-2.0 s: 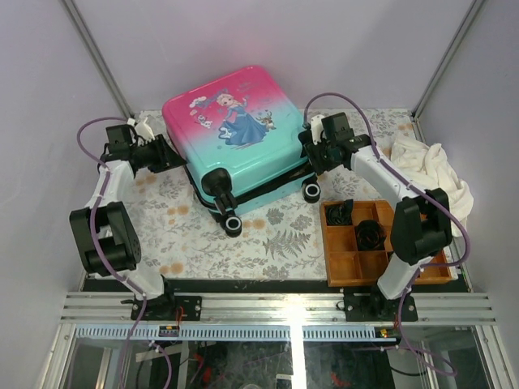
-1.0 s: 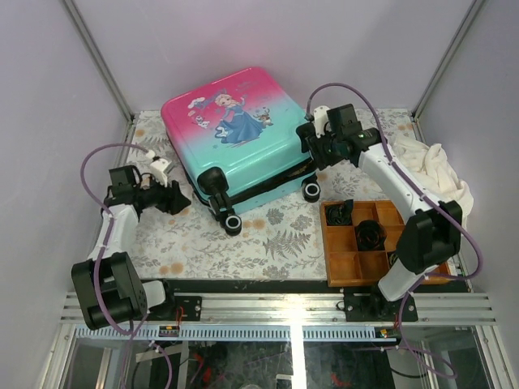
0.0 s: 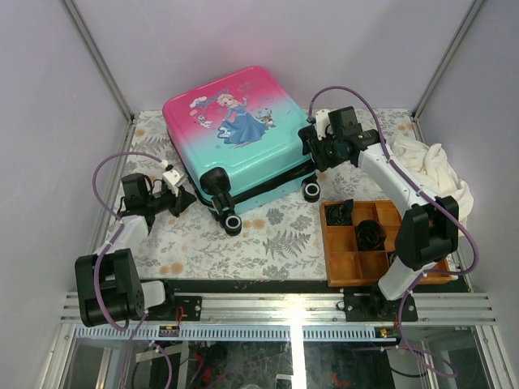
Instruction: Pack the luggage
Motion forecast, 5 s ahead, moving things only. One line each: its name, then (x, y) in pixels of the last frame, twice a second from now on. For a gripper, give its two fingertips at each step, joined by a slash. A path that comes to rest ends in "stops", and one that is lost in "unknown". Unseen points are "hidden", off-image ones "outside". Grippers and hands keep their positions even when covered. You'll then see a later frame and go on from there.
robot's left gripper: (196, 195)/(197, 196) (195, 200)/(197, 202) (191, 196)/(198, 203) (196, 191)/(198, 194) (196, 195)/(196, 196) (207, 205)/(207, 205) (216, 212)/(216, 212) (239, 216)/(239, 217) (250, 213)/(251, 213) (269, 203)/(270, 204) (296, 185)/(306, 195)

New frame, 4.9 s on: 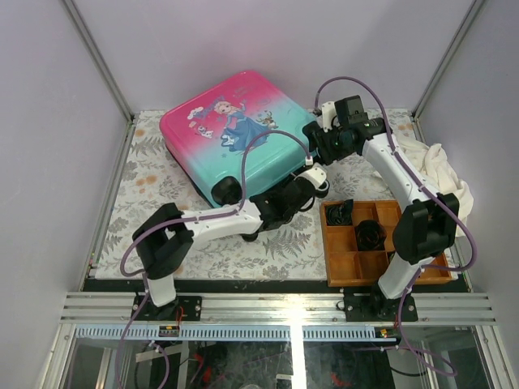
pink and teal suitcase: (240, 147) (239, 147) (230, 145) (227, 145) (228, 145) (228, 145) (226, 144) (221, 141) stops
robot's left gripper: (289, 188)/(295, 192) (267, 154)/(287, 177) (214, 155)/(236, 175) (213, 165)/(230, 189) (213, 166)/(230, 191) (208, 166)/(228, 187) (197, 161)/(220, 178) (193, 162)/(216, 175) stops
robot's right gripper: (321, 161)/(334, 154) (319, 167)/(331, 160) (302, 164)/(313, 156) (305, 166)/(316, 158) (305, 170)/(317, 162) (318, 179)/(329, 175) (304, 180)/(310, 180) (296, 163)/(302, 164) (313, 147)/(331, 142) (296, 142)/(315, 133) (293, 146)/(306, 139)

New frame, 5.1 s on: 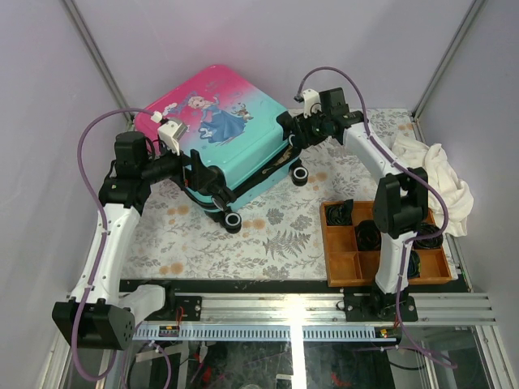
robot's left gripper: (194, 160)/(216, 172) (194, 159)/(216, 171) (194, 159)/(216, 171) (194, 159)/(216, 171) (194, 159)/(216, 171) (191, 159)/(214, 169) (181, 161)/(204, 166) (180, 159)/(203, 164) (180, 160)/(203, 164) (181, 157)/(202, 170) (186, 162)/(206, 178)
robot's right gripper: (295, 145)/(304, 140) (299, 141)/(310, 135) (301, 145)/(312, 139) (304, 148)/(315, 141) (302, 149)/(322, 136) (296, 168)/(314, 157) (269, 195)/(285, 186) (261, 189)/(274, 182) (269, 179)/(270, 178) (276, 174)/(278, 173) (262, 188)/(277, 179)

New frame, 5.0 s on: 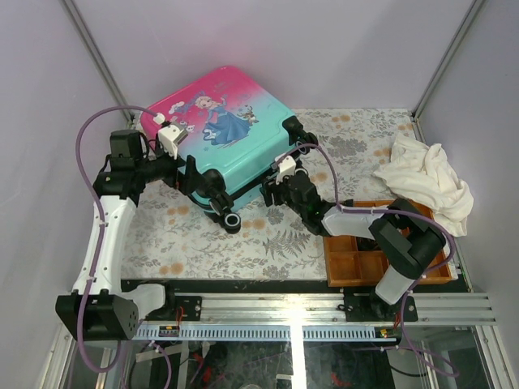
robot's left gripper: (187, 163)/(207, 178) (190, 163)/(210, 177) (207, 169)/(220, 193) (234, 188)/(233, 217) (227, 198)/(223, 222) (224, 199)/(220, 220) (216, 196)/(212, 217) (184, 192)/(182, 213) (258, 165)/(255, 198) (288, 156)/(281, 182) (292, 159)/(286, 169)
robot's right gripper: (261, 188)/(276, 180) (268, 178)/(269, 177) (271, 177)/(271, 177) (271, 178)/(271, 178) (287, 169)/(287, 169) (305, 158)/(305, 158) (304, 158)/(304, 158) (287, 180)/(287, 180) (287, 178)/(287, 178) stops

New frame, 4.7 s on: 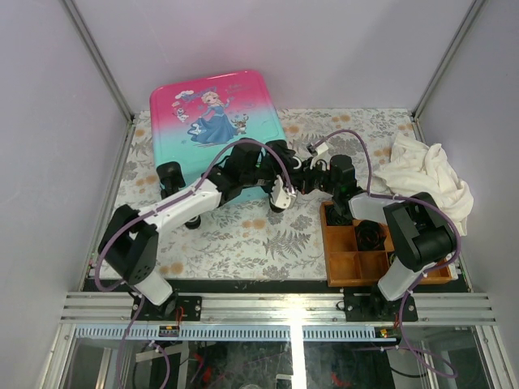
pink and teal suitcase: (217, 143) (217, 144) (217, 148) (218, 159) (218, 165) (218, 165) (218, 165) (221, 164) (236, 159) stops
robot's left gripper: (293, 153)/(285, 176) (290, 160)/(284, 170) (286, 174)/(276, 183) (262, 218)/(250, 224) (245, 240)/(217, 258) (204, 157)/(215, 185) (148, 112)/(170, 110) (172, 111)/(185, 108) (207, 93)/(224, 96) (199, 112)/(223, 134) (215, 209)/(231, 229)
robot's right gripper: (287, 178)/(287, 178) (293, 175)/(293, 175) (294, 164)/(294, 164) (293, 167)/(293, 167) (294, 165)/(294, 165) (294, 165)/(294, 165) (293, 166)/(293, 166) (293, 167)/(293, 167) (300, 177)/(300, 177) stops

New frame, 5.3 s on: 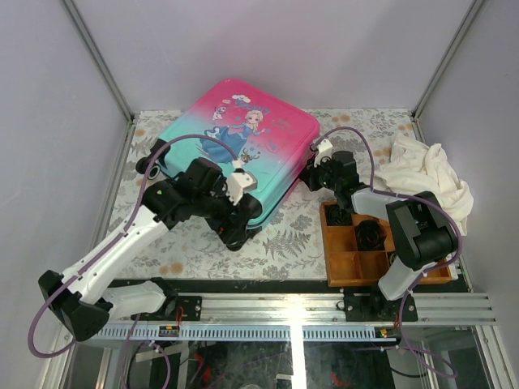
pink and teal suitcase: (235, 157) (234, 157) (233, 156) (230, 152) (230, 152) (232, 152) (232, 152) (231, 149) (229, 150) (222, 154) (216, 157)
robot's left gripper: (229, 215)/(245, 236) (231, 215)/(247, 232) (226, 217)/(235, 228) (201, 209)/(207, 223) (175, 203)/(179, 217) (166, 193)/(169, 207) (166, 192)/(168, 206) (164, 187)/(166, 201) (162, 168)/(175, 189) (162, 137)/(183, 144) (186, 121)/(202, 132)
robot's right gripper: (299, 176)/(299, 176) (299, 175)/(299, 175) (300, 175)/(300, 175) (314, 168)/(314, 168) (314, 180)/(314, 180) (314, 183)/(314, 183) (316, 171)/(316, 171) (308, 159)/(308, 159) (302, 163)/(302, 163) (290, 180)/(290, 180) (288, 189)/(288, 189)

